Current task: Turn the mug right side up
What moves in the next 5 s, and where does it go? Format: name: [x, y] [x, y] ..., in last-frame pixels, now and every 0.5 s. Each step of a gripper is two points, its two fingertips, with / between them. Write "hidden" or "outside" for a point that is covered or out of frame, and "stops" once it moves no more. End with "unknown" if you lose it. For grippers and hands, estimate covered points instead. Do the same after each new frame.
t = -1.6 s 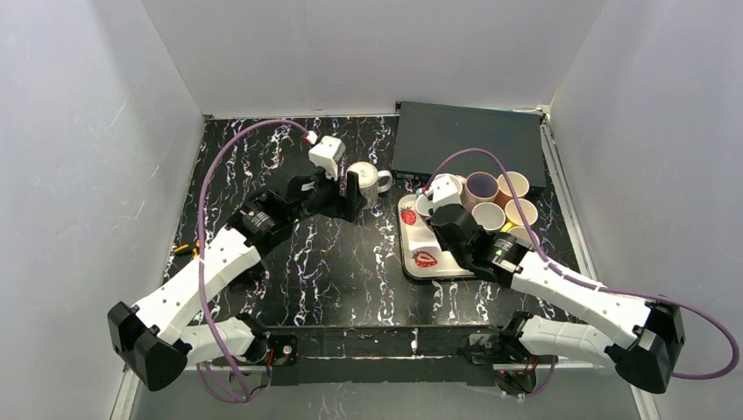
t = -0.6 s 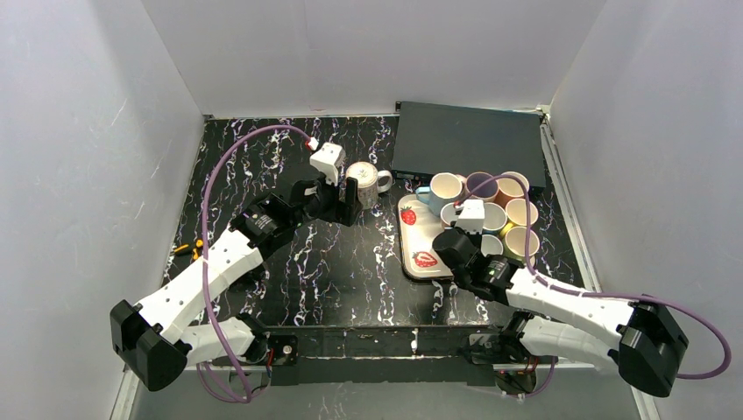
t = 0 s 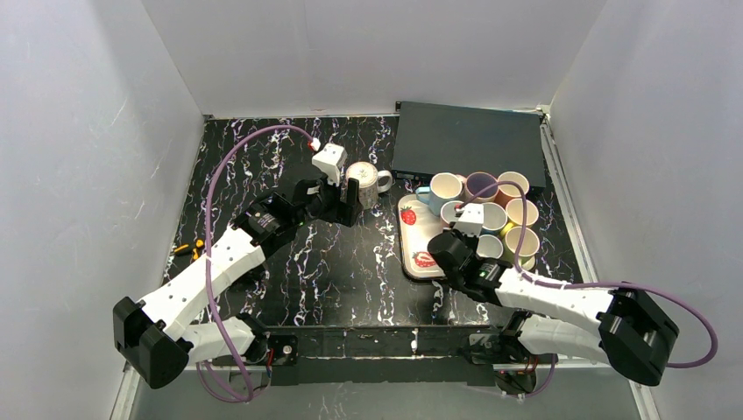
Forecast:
white patterned mug with orange inside: [366, 184] [366, 184] [366, 184] [366, 185] [365, 186] [364, 188] [352, 195] [340, 204] [334, 208] stops
robot's left gripper: [335, 197]/[361, 206] [334, 198]/[361, 208] [333, 200]/[360, 208] [332, 201]/[365, 204] [347, 160]/[380, 155] [371, 158]/[383, 161] [373, 176]/[380, 181] [355, 201]/[363, 206] [344, 207]/[363, 206] [332, 211]/[352, 206] [330, 224]/[349, 220]
robot's right gripper: [456, 235]/[457, 236] [456, 236]/[463, 237] [447, 229]/[469, 233] [448, 207]/[471, 214] [454, 206]/[478, 213] [459, 210]/[481, 217] [455, 213]/[477, 220] stops

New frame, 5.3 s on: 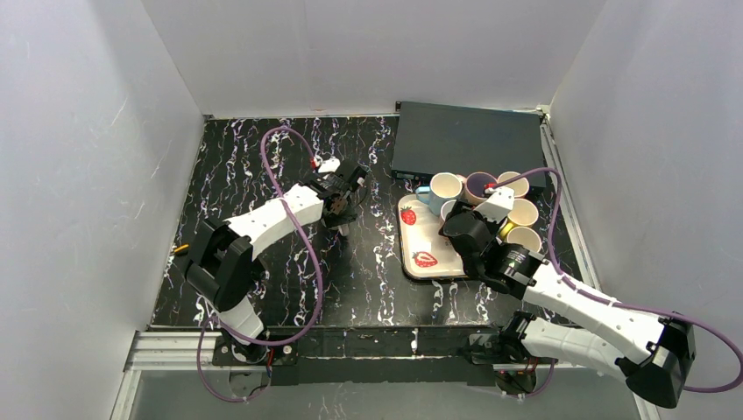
white patterned mug with orange inside: [334, 208] [334, 207] [333, 201] [356, 164] [375, 137] [385, 117] [387, 115] [385, 115] [384, 120] [390, 133] [415, 182]
robot's left gripper: [337, 222]/[344, 220] [333, 221]/[343, 218] [334, 217]/[340, 215] [347, 178]/[353, 177] [367, 153]/[372, 153] [373, 139]/[376, 139] [374, 142]/[377, 142] [370, 141]/[374, 142] [355, 135]/[368, 141] [339, 145]/[361, 147] [291, 162]/[323, 160]
robot's right gripper: [450, 214]/[472, 221] [449, 215]/[471, 222] [447, 215]/[470, 223] [416, 202]/[441, 209] [382, 188]/[395, 192] [379, 163]/[380, 165] [379, 150]/[376, 150] [377, 147]/[376, 147] [386, 148]/[387, 146] [395, 154]/[400, 152] [420, 198]/[426, 197]

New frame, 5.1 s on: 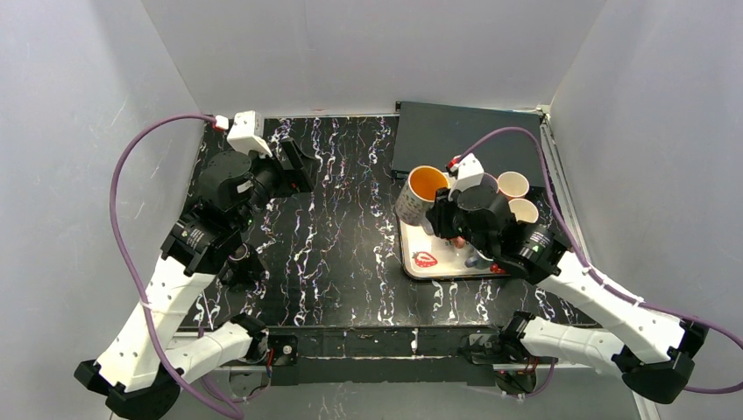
white patterned mug with orange inside: [423, 196] [435, 234] [436, 239] [435, 244] stops
black mug with white inside: [243, 266] [243, 266] [243, 266] [243, 266] [243, 266] [243, 266] [243, 266] [243, 266] [266, 245] [278, 233] [279, 233]
robot's left gripper: [285, 163]/[318, 160] [277, 166]/[311, 162] [274, 167]/[309, 163] [274, 167]/[309, 163] [272, 170]/[308, 165] [253, 193]/[294, 180] [220, 250]/[251, 225] [226, 261]/[254, 237] [261, 244]/[281, 226] [250, 220]/[277, 202] [256, 226]/[281, 210]
robot's right gripper: [428, 211]/[434, 210] [442, 246]/[448, 244] [443, 250]/[449, 249] [442, 256]/[447, 255] [441, 260]/[452, 257] [430, 245]/[457, 238] [425, 228]/[453, 224] [427, 223]/[455, 221] stops

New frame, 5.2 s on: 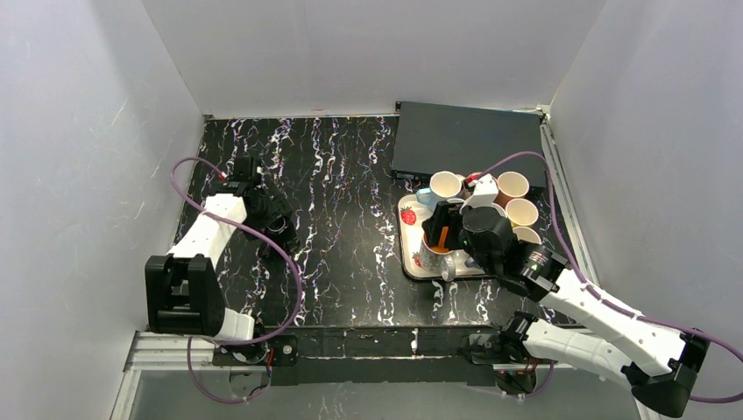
black mug with white inside: [280, 233] [298, 250] [302, 253] [318, 254] [328, 253] [335, 249] [332, 245] [329, 242] [362, 177] [388, 152] [408, 136]
robot's left gripper: [264, 235]/[288, 218] [282, 248]/[306, 231] [279, 250]/[308, 233] [304, 252]/[329, 236] [315, 258]/[340, 249] [326, 259]/[340, 258] [324, 258]/[335, 259] [325, 255]/[330, 256] [353, 191]/[358, 192] [394, 168]/[398, 167] [402, 159]/[404, 158]
robot's right gripper: [424, 222]/[450, 220] [421, 225]/[446, 222] [418, 226]/[443, 223] [415, 226]/[440, 223] [410, 228]/[435, 225] [410, 229]/[435, 226] [411, 228]/[435, 225] [411, 227]/[436, 225] [396, 215]/[419, 214] [398, 181]/[405, 178] [408, 164]/[404, 164]

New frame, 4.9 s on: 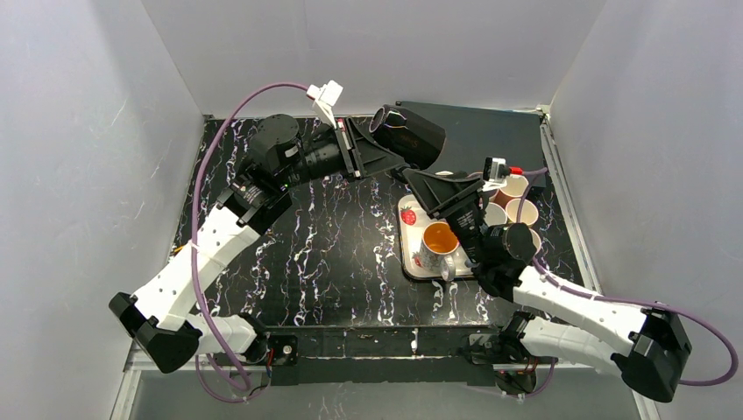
black mug with white inside: [407, 137] [406, 133] [408, 116] [409, 129] [405, 170] [411, 199] [419, 210] stops
robot's left gripper: [402, 160]/[404, 159] [401, 157]/[403, 157] [357, 161]/[380, 164] [310, 181]/[345, 178] [293, 197]/[331, 195] [296, 204]/[334, 202] [299, 204]/[337, 202] [300, 205]/[338, 203] [299, 206]/[336, 204] [288, 206]/[327, 204] [257, 205]/[298, 205]
robot's right gripper: [406, 167]/[403, 166] [407, 160]/[406, 160] [403, 149]/[404, 150] [403, 150]/[407, 151] [392, 192]/[396, 193] [401, 209]/[404, 210] [411, 221]/[414, 223] [414, 221]/[418, 223] [404, 213]/[422, 222] [410, 186]/[439, 201] [480, 168]/[520, 180]

